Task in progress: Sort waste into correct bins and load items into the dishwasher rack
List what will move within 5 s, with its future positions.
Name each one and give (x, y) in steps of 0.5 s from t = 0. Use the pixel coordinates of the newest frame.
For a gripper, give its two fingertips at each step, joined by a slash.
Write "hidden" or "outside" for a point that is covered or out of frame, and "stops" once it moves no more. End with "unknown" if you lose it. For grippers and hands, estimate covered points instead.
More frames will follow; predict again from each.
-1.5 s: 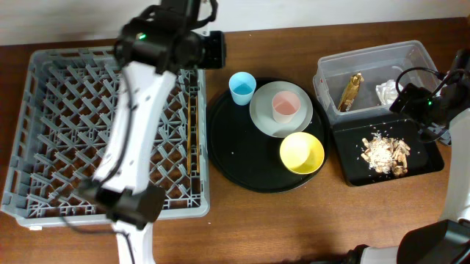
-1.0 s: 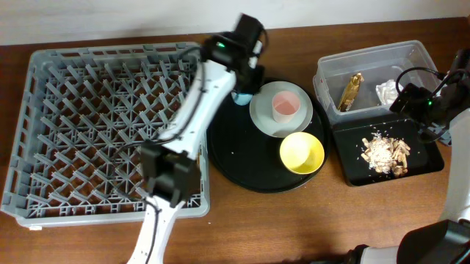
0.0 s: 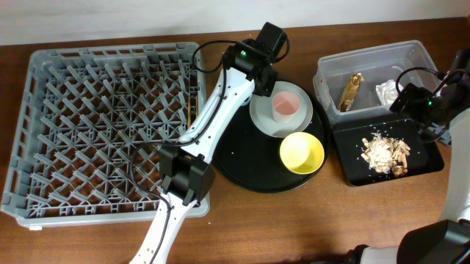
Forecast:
light blue cup: (242, 88) (241, 87) (239, 87) (238, 80) (202, 60) (179, 74) (175, 90) (167, 97) (164, 102) stops
robot's left gripper: (253, 84)/(260, 86) (253, 95)/(256, 96) (248, 90)/(249, 90) (253, 88)/(253, 88) (173, 25)/(173, 25) (179, 70)/(179, 70) (168, 78)/(168, 78) (156, 93)/(160, 87) (129, 71)/(149, 55) (172, 78)/(172, 78) (164, 96)/(164, 96)

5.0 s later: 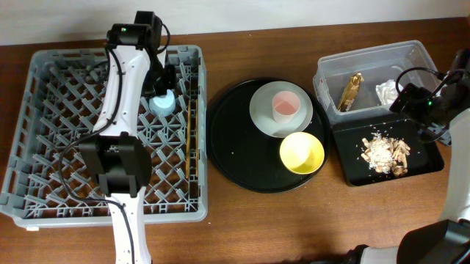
pink cup: (286, 106) hidden hidden hidden hidden (286, 106) (286, 106) hidden (215, 82) (198, 109) (183, 131)
robot's left gripper: (164, 96)/(164, 96) (157, 71)/(161, 71) (235, 79)/(252, 82) (301, 110)/(313, 116) (296, 107)/(304, 111) (293, 111)/(299, 114) (294, 114)/(295, 115) (288, 103)/(288, 103) (217, 74)/(217, 74) (186, 106)/(186, 106) (165, 124)/(165, 124)

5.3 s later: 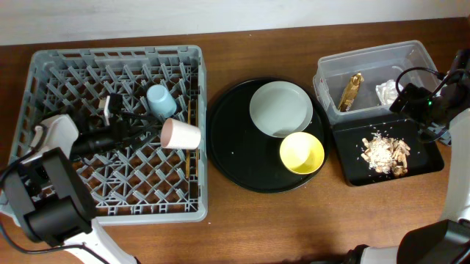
pink cup: (181, 135) (181, 136) (181, 136) (181, 136) (163, 157) stops
robot's left gripper: (157, 132)/(156, 121) (130, 120)/(130, 103) (180, 113)/(180, 113) (184, 137)/(184, 137) (158, 140)/(158, 140) (149, 118)/(159, 116) (173, 129)/(189, 129) (192, 133)/(202, 133) (199, 132)/(202, 132) (200, 130)/(201, 129) (190, 110)/(205, 108)

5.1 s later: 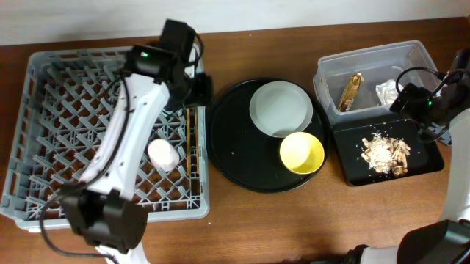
yellow bowl: (302, 153) (302, 153) (302, 153) (302, 153) (294, 152) (264, 149) (256, 145) (245, 121) (207, 89) (149, 75) (159, 94)
robot's left gripper: (184, 103)/(215, 98) (270, 123)/(286, 127) (322, 146)/(333, 154) (311, 158)/(320, 166) (303, 167)/(310, 173) (274, 161)/(279, 166) (276, 164)/(276, 164) (292, 142)/(292, 142) (212, 82)/(212, 82) (140, 64)/(140, 64) (145, 87)/(145, 87)

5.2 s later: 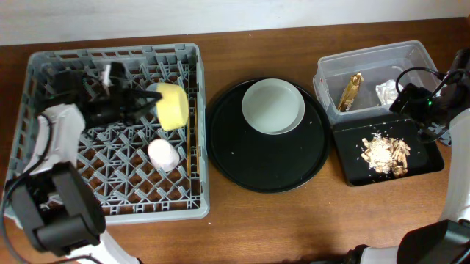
yellow bowl: (172, 106) (173, 109) (168, 112) (156, 120) (152, 128) stops
pale grey plate: (273, 106) (273, 106) (273, 106) (273, 106) (273, 106) (273, 106) (273, 109) (271, 125) (269, 139) stops
robot's left gripper: (163, 97)/(163, 97) (166, 99)/(166, 99) (156, 104)/(155, 100) (136, 106)/(138, 96) (114, 99)/(127, 88) (206, 60)/(234, 63) (277, 116)/(277, 116) (265, 150)/(265, 150) (266, 141)/(270, 142) (294, 142)/(308, 148) (301, 147)/(309, 151)

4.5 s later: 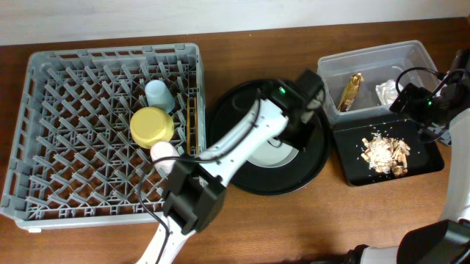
pale grey plate: (268, 139) (268, 137) (263, 130) (240, 98) (216, 66) (195, 44) (187, 62) (184, 68) (188, 70) (190, 70) (193, 70)
robot's left gripper: (294, 142)/(308, 148) (301, 147)/(309, 151) (292, 150)/(301, 155) (295, 150)/(295, 150) (279, 67)/(279, 67) (193, 30)/(193, 30) (177, 41)/(177, 41) (179, 50)/(179, 50) (189, 49)/(189, 49) (180, 56)/(188, 45) (156, 56)/(171, 36)

